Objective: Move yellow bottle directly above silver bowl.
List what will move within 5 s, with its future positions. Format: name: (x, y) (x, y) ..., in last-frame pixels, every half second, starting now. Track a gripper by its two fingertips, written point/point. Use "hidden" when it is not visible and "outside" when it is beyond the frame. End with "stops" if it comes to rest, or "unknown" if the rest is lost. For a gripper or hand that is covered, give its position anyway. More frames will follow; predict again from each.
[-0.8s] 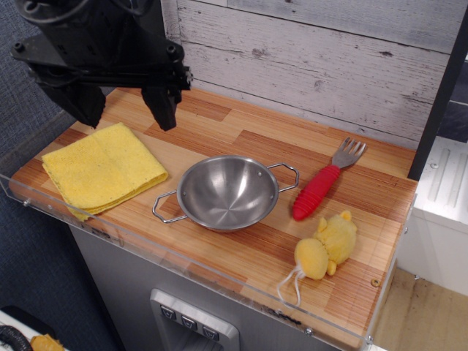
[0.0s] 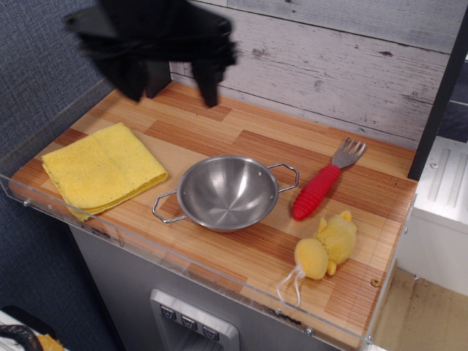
yellow plush toy: (326, 246) (326, 246) (326, 246) (326, 246) (326, 246) (326, 246) (325, 246) (328, 235) (336, 169) (298, 104) (246, 64)
black robot gripper: (136, 101)/(211, 107) (212, 132)/(285, 144) (289, 162)/(358, 181) (299, 199)/(364, 222) (301, 226)/(362, 252) (300, 238)/(357, 265) (309, 237)/(339, 253) (322, 226)/(337, 234) (329, 158)/(346, 164) (290, 92)/(307, 97) (237, 54)/(254, 57)

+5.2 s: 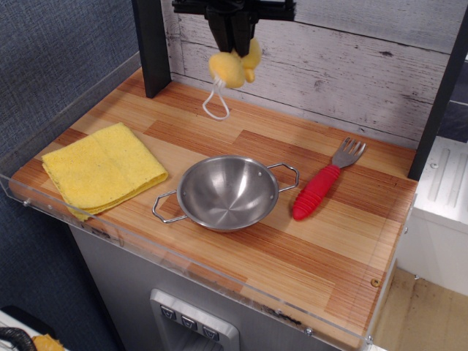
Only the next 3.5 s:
yellow plush toy: (235, 63) (221, 92) (220, 120) (220, 134) (223, 134) stops
black robot gripper: (227, 54)/(242, 57) (214, 83)/(227, 85) (212, 114)/(225, 116) (210, 130)/(226, 132) (204, 121)/(233, 123) (195, 94)/(236, 94) (187, 67)/(240, 66) (184, 40)/(242, 39)

